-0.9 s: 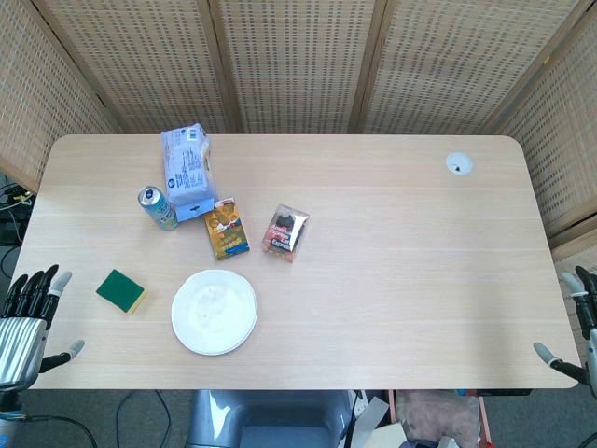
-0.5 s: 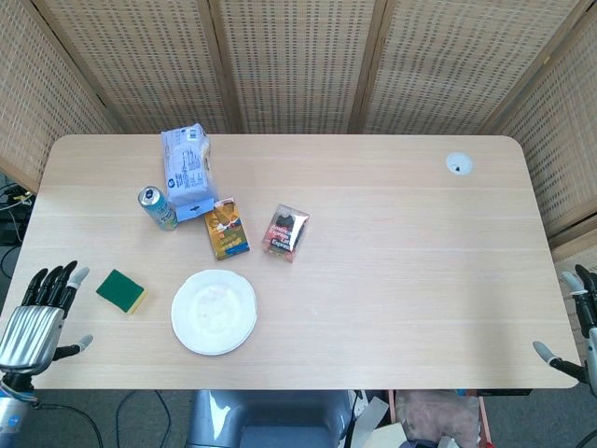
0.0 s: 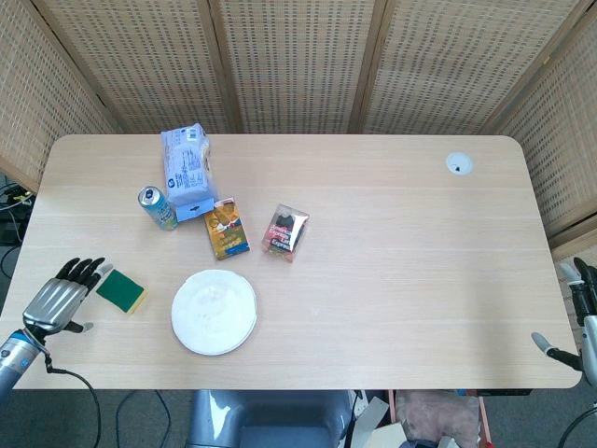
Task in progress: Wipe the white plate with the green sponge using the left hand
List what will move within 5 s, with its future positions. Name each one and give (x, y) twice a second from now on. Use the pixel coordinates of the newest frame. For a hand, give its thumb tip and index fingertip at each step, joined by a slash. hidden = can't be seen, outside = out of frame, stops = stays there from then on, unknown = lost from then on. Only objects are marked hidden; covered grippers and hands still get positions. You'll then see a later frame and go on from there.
green and yellow sponge: (122, 291) (122, 291) (123, 292) (138, 294) (193, 291) (221, 294) (220, 296) (212, 294) stops
left robot hand: (91, 325)/(112, 266) (114, 312)/(132, 264) (120, 312)/(135, 273) (135, 311)/(149, 276) (187, 309)/(201, 274) (217, 309)/(229, 278) (217, 311)/(228, 281) (208, 309)/(221, 279) (211, 313)/(222, 283) (207, 308)/(220, 276) (207, 310)/(221, 279)

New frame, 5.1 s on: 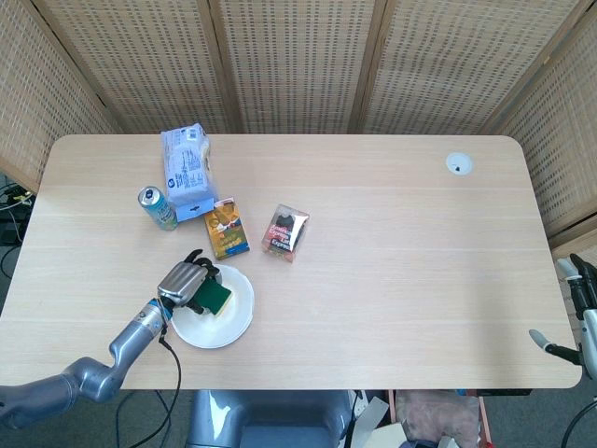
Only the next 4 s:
green and yellow sponge: (211, 295) (215, 283) (223, 292) (219, 295) (229, 293) (222, 294) (175, 275) (145, 291) (140, 306)
left robot hand: (208, 311)/(221, 280) (213, 300)/(225, 269) (220, 308)/(233, 277) (217, 311)/(229, 281) (226, 309)/(239, 279) (220, 310)/(232, 280) (175, 291)/(184, 255) (145, 306)/(152, 252) (109, 298)/(96, 231)

